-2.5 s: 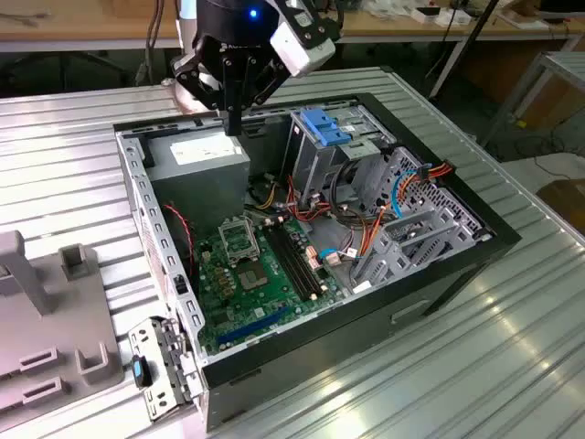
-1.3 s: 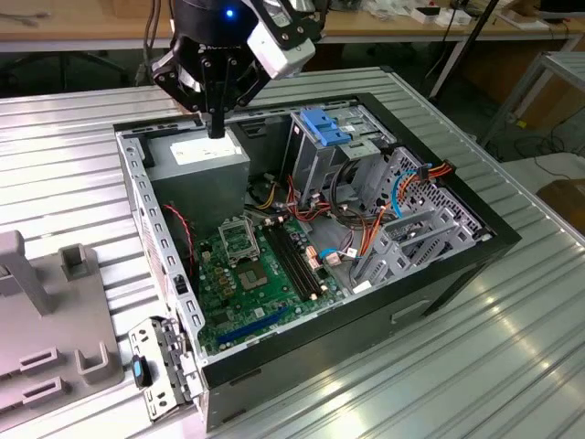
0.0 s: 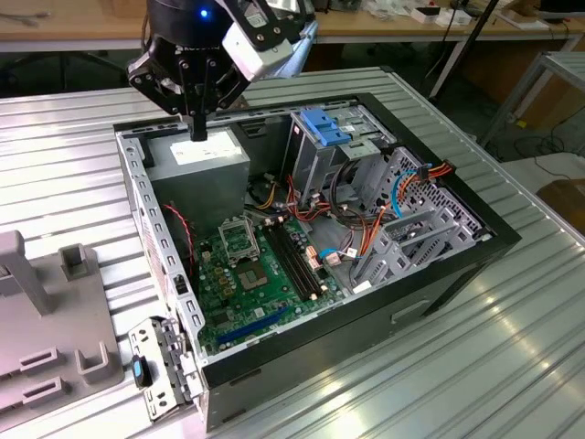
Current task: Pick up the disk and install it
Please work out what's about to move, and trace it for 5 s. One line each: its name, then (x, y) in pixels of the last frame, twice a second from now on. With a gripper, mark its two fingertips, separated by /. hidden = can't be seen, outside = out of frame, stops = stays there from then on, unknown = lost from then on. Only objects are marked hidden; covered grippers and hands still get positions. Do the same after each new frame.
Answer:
gripper: (199, 137)/(198, 137) (193, 138)/(192, 138) (184, 140)/(183, 140) (177, 141)/(176, 141) (169, 142)/(168, 142) (161, 143)/(160, 143) (150, 145)/(149, 145) (137, 147)/(136, 147) (126, 149)/(125, 149) (113, 151)/(112, 151) (97, 154)/(96, 154)

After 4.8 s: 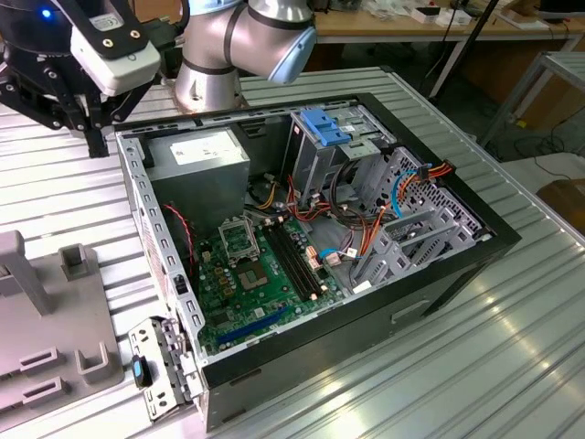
gripper: (104, 153)/(103, 153) (88, 155)/(88, 155) (77, 157)/(77, 157) (67, 159)/(66, 159) (53, 161)/(52, 161) (41, 163)/(41, 163) (27, 165)/(26, 165) (11, 168)/(10, 168) outside outside outside

